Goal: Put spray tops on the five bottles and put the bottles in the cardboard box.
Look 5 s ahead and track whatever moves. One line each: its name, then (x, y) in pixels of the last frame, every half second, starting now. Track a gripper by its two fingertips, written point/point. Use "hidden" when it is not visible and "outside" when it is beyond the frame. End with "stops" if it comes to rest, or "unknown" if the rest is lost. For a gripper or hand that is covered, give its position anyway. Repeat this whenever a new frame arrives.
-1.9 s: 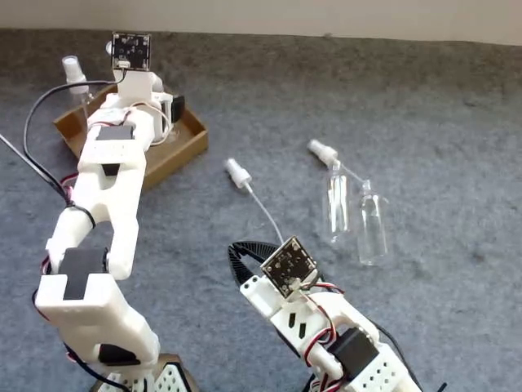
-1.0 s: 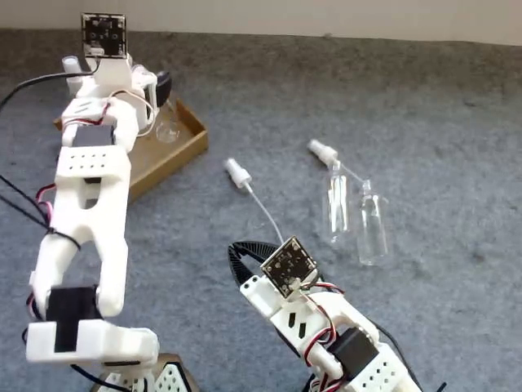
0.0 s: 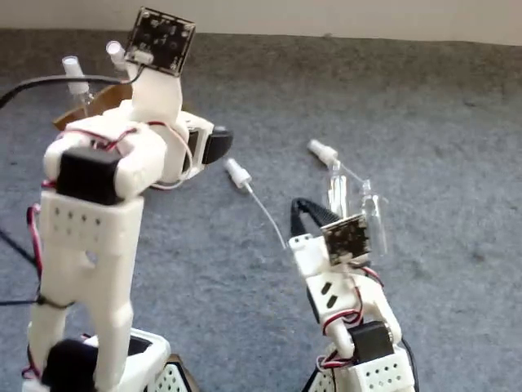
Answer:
left gripper: (175, 137)/(229, 136) (201, 155)/(243, 163) (209, 166)/(250, 179) (219, 166)/(263, 181) (202, 201)/(248, 218) (193, 226)/(239, 243) (193, 228)/(240, 244) (204, 235)/(249, 252) (240, 200)/(279, 216) (278, 179)/(314, 192) (315, 185)/(350, 191)
right gripper: (294, 201)/(299, 199) (337, 180)/(343, 180) (416, 192)/(422, 192) (434, 236)/(440, 236) (415, 267)/(421, 268) (403, 291)/(409, 292) stops

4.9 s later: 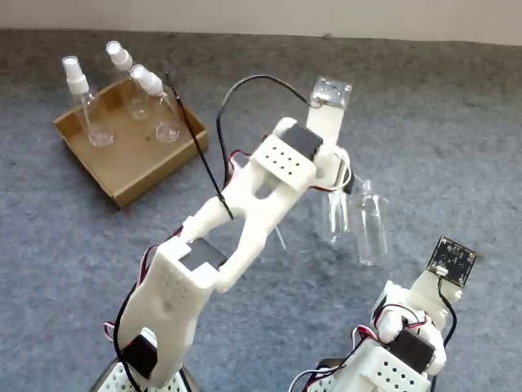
clear plastic bottle: (338, 204) (338, 204) (338, 204) (336, 204) (333, 204) (329, 196) (325, 177) (313, 147) (275, 159) (223, 197) (192, 223)
left gripper: (314, 186)/(349, 193) (318, 178)/(354, 183) (320, 174)/(355, 175) (318, 179)/(352, 179) (319, 191)/(347, 193) (318, 190)/(344, 194) (315, 170)/(342, 177) (305, 136)/(336, 147) (268, 146)/(305, 161) (215, 184)/(249, 204) (184, 211)/(211, 232)

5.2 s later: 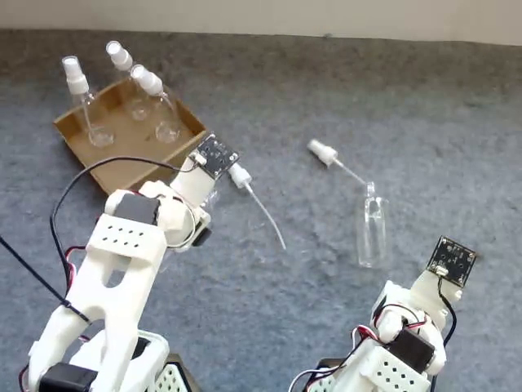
clear plastic bottle: (186, 230) (192, 244) (198, 254) (201, 258) (200, 257) (201, 256) (201, 255) (200, 254) (200, 245) (201, 223) (197, 202)
left gripper: (179, 219)/(204, 238) (187, 233)/(211, 252) (193, 243)/(216, 263) (195, 247)/(217, 266) (194, 241)/(218, 260) (196, 246)/(217, 266) (196, 245)/(216, 264) (195, 245)/(215, 263) (195, 235)/(217, 254) (194, 213)/(222, 234) (185, 189)/(227, 203)

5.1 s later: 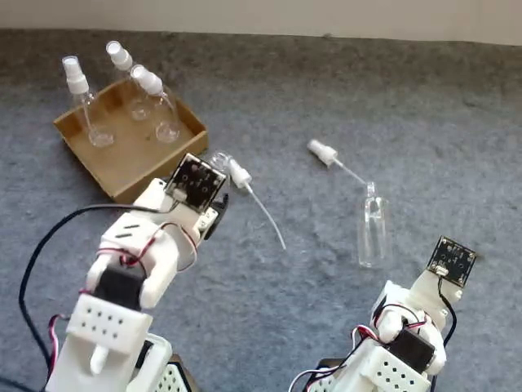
clear plastic bottle: (197, 198) (188, 204) (185, 205) (187, 200) (181, 193) (176, 190) (183, 194) (187, 196) (180, 193) (160, 189) (144, 187)
left gripper: (183, 182)/(227, 195) (171, 189)/(221, 203) (170, 192)/(220, 203) (175, 186)/(222, 193) (166, 180)/(215, 183) (158, 179)/(207, 179) (168, 182)/(215, 185) (173, 182)/(220, 187) (163, 181)/(210, 184) (141, 180)/(187, 177) (124, 180)/(170, 172)
right gripper: (403, 291)/(409, 292) (403, 291)/(409, 292) (403, 291)/(409, 292) (403, 291)/(409, 292) (402, 290)/(408, 292) (384, 282)/(389, 283) (355, 262)/(361, 262) (353, 244)/(359, 242) (345, 246)/(351, 243) (299, 228)/(309, 221) (251, 203)/(267, 192)

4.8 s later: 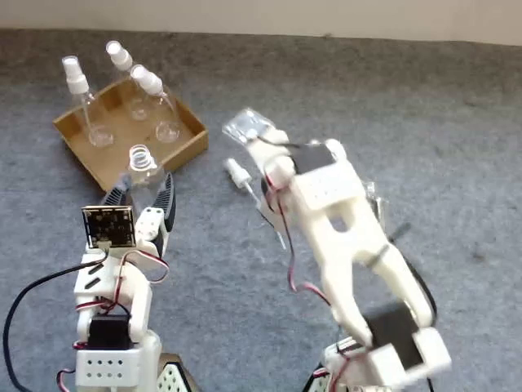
clear plastic bottle: (145, 187) (143, 187) (143, 187) (143, 187) (155, 188) (185, 195) (225, 214) (254, 238) (260, 243) stops
white spray top with tube: (250, 190) (250, 190) (250, 190) (251, 190) (262, 167) (280, 126) (297, 104) (315, 114) (312, 110) (324, 130) (319, 133)
left gripper: (125, 180)/(170, 172) (122, 180)/(168, 172) (122, 180)/(168, 172) (122, 180)/(168, 172) (135, 180)/(182, 176) (169, 185)/(216, 189) (213, 202)/(258, 213) (245, 222)/(288, 242) (251, 226)/(294, 248) stops
right gripper: (266, 214)/(279, 205) (228, 187)/(250, 173) (226, 189)/(249, 174) (231, 185)/(248, 173) (247, 154)/(262, 146) (266, 106)/(284, 101) (280, 83)/(304, 78) (299, 96)/(329, 91) (300, 89)/(333, 87) (312, 107)/(348, 108) (308, 115)/(342, 114)

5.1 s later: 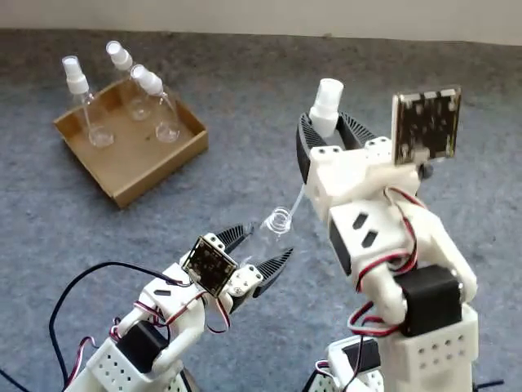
clear plastic bottle: (260, 243) (260, 243) (260, 243) (260, 243) (260, 243) (260, 243) (260, 243) (260, 242) (259, 241) (260, 240) (257, 231)
white spray top with tube: (316, 133) (316, 131) (325, 122) (325, 128) (328, 130) (327, 145) (313, 167) (286, 196) (275, 215) (274, 215) (274, 198)
left gripper: (251, 226)/(294, 248) (251, 226)/(294, 248) (251, 226)/(294, 248) (251, 226)/(294, 248) (251, 226)/(294, 248) (251, 226)/(294, 248) (251, 226)/(294, 248) (252, 226)/(293, 249) (250, 227)/(291, 249) (249, 226)/(290, 248) (241, 220)/(281, 237)
right gripper: (306, 115)/(340, 114) (305, 113)/(340, 111) (316, 102)/(351, 103) (315, 107)/(350, 107) (318, 111)/(354, 110) (318, 126)/(354, 127) (305, 153)/(337, 152) (276, 187)/(307, 182) (266, 210)/(294, 203) (273, 218)/(301, 207) (294, 210)/(320, 200)

